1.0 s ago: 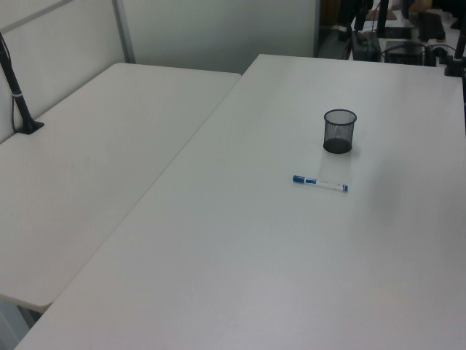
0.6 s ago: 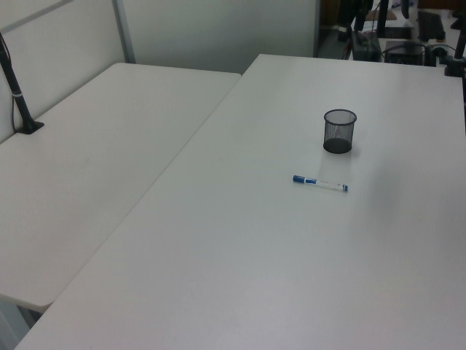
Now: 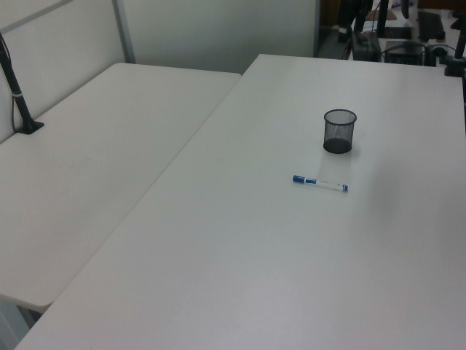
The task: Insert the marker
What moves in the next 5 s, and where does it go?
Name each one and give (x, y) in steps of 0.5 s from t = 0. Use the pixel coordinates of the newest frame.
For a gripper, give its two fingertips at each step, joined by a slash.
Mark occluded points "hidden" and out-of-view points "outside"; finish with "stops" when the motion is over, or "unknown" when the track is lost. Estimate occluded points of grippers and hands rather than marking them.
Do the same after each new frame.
blue and white marker: (320, 184) (320, 184) (320, 184) (320, 184) (320, 184) (320, 184) (319, 182) (314, 140) (331, 102) (336, 85) (331, 88)
gripper: (356, 31)/(342, 42) (351, 51)/(344, 64) (325, 96)/(319, 111) (310, 133)/(301, 147) (305, 164)/(298, 175) (301, 175)/(296, 185) (298, 178)/(296, 182) (293, 140)/(290, 143) (313, 90)/(310, 92) (319, 73)/(316, 75) (317, 74)/(314, 76)

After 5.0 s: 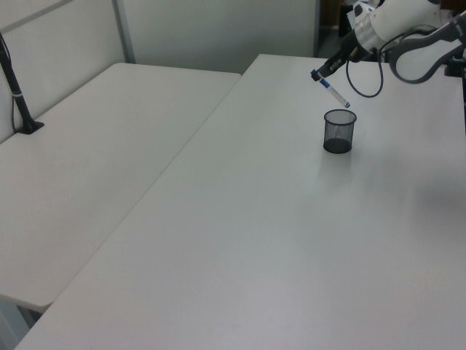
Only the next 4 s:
blue and white marker: (331, 88) (331, 98) (334, 108) (334, 112) (335, 120) (338, 126) stops
gripper: (316, 75)/(314, 77) (314, 85)/(312, 88) (318, 97)/(316, 100) (319, 100)/(317, 103) (317, 105)/(315, 108) (319, 101)/(316, 106) (322, 87)/(314, 99) (341, 58)/(326, 72) (368, 41)/(351, 53)

